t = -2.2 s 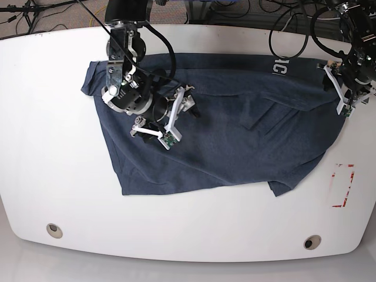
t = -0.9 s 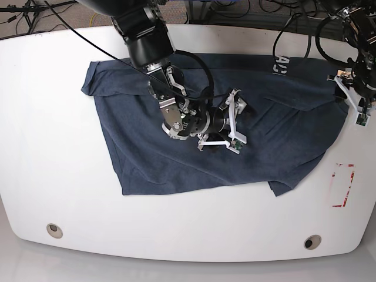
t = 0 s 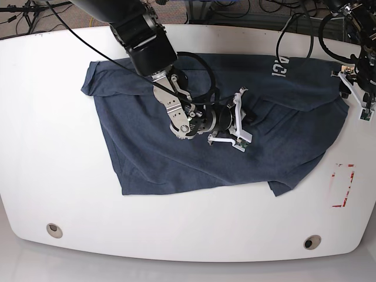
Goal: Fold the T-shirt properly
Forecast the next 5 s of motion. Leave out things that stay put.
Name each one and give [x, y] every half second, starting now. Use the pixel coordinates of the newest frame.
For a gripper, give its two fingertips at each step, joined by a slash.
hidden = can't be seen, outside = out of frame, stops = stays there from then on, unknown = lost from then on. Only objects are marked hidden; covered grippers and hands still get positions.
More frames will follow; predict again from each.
navy blue T-shirt: [216, 121] [216, 121] [216, 121] [216, 121] [216, 121] [216, 121] [216, 121] [217, 122] [217, 122] [216, 113] [214, 100]
robot's left gripper: [362, 106]/[345, 101] [361, 106]/[344, 102] [360, 103]/[343, 98] [343, 103]/[326, 96] [348, 98]/[331, 94] [359, 102]/[341, 97] [345, 93]/[329, 88] [345, 91]/[328, 87] [333, 86]/[329, 85] [330, 74]/[327, 73] [332, 70]/[326, 67]
robot's right gripper: [254, 119]/[251, 123] [259, 132]/[258, 134] [253, 132]/[249, 137] [239, 125]/[219, 154] [153, 123]/[126, 141] [99, 100]/[69, 109] [103, 84]/[75, 91] [109, 86]/[83, 90] [99, 88]/[97, 88] [94, 73]/[92, 73] [91, 59]/[88, 59]

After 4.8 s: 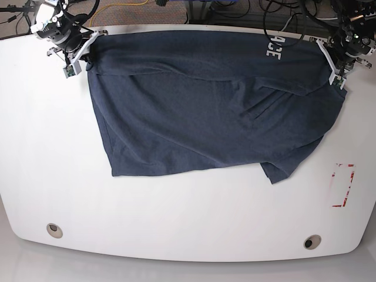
robot's left gripper: [331, 70]/[328, 68] [338, 85]/[321, 78] [352, 121]/[334, 114] [357, 135]/[339, 129] [361, 128]/[343, 123] [369, 125]/[351, 121] [367, 123]/[349, 120] [361, 130]/[344, 128] [343, 145]/[327, 145] [329, 155]/[314, 156] [304, 164]/[290, 164]
robot's right gripper: [92, 60]/[90, 60] [95, 56]/[77, 61] [94, 77]/[69, 84] [91, 130]/[67, 134] [99, 163]/[77, 162] [122, 167]/[102, 167] [134, 168]/[115, 168] [124, 165]/[122, 165] [115, 163]/[114, 163] [108, 160]/[107, 160] [109, 159]/[108, 159]

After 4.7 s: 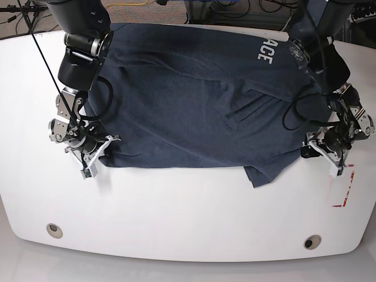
navy blue T-shirt: [208, 99] [208, 99] [208, 99] [208, 99] [208, 99] [208, 99] [205, 103] [202, 106] [199, 101] [199, 92] [199, 85]
robot's left gripper: [319, 158]/[305, 160] [298, 166]/[283, 165] [304, 159]/[289, 160] [309, 157]/[294, 156] [302, 156]/[287, 156] [295, 158]/[294, 158] [294, 174]/[294, 173] [293, 180]/[292, 179] [300, 178]/[300, 178] [301, 152]/[301, 151] [311, 127]/[310, 127]
robot's right gripper: [108, 159]/[107, 159] [108, 158]/[108, 159] [109, 159]/[108, 159] [109, 157]/[108, 157] [111, 157]/[110, 158] [109, 158]/[109, 158] [98, 165]/[97, 165] [91, 163]/[91, 163] [86, 153]/[85, 153] [81, 128]/[80, 128] [83, 104]/[82, 104]

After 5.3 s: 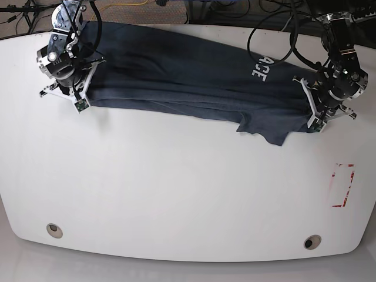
navy blue T-shirt: [200, 81] [199, 73] [202, 71] [201, 72] [201, 73] [201, 76] [201, 79] [194, 93] [189, 98] [186, 100] [186, 100]
robot's left gripper: [312, 117]/[311, 116] [313, 105]/[312, 105] [321, 110]/[307, 101] [330, 128]/[315, 119] [338, 132]/[323, 125] [325, 110]/[311, 104] [323, 103]/[310, 98] [309, 110]/[296, 106] [302, 115]/[288, 112] [312, 131]/[297, 127] [322, 134]/[302, 132]
robot's right gripper: [82, 93]/[81, 94] [89, 74]/[86, 75] [103, 65]/[79, 76] [106, 78]/[81, 85] [101, 82]/[77, 87] [97, 68]/[92, 69] [90, 83]/[85, 84] [87, 112]/[82, 113] [80, 121]/[75, 122] [76, 126]/[67, 129] [78, 122]/[67, 125]

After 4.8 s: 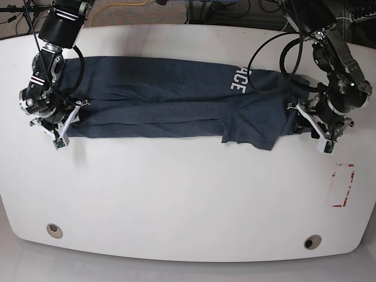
robot's left gripper: [315, 140]/[299, 137] [319, 123]/[300, 123] [315, 132]/[296, 130] [304, 141]/[285, 134] [304, 142]/[284, 136] [304, 142]/[284, 135] [304, 142]/[285, 135] [303, 136]/[284, 130] [291, 133]/[272, 125] [288, 121]/[271, 115] [285, 124]/[270, 119]
robot's right gripper: [78, 125]/[66, 128] [80, 118]/[69, 122] [77, 135]/[52, 140] [65, 133]/[40, 129] [50, 113]/[36, 104] [58, 100]/[45, 91] [74, 109]/[60, 100] [85, 113]/[70, 106] [92, 111]/[84, 108] [89, 107]/[87, 106] [89, 121]/[87, 121]

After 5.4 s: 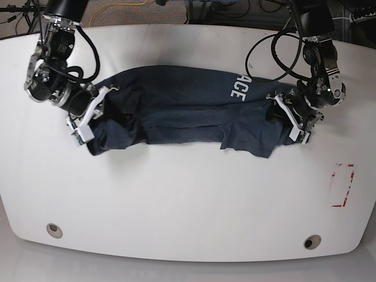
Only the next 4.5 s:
navy blue T-shirt: [198, 109] [213, 110] [218, 110] stops
robot's right gripper: [120, 128]/[118, 129] [150, 132]/[148, 133] [170, 125]/[168, 126] [198, 116]/[174, 129] [182, 114]/[158, 129] [153, 105]/[132, 118] [167, 87]/[147, 100] [185, 83]/[165, 97] [200, 82]/[179, 98] [198, 83]/[182, 95]

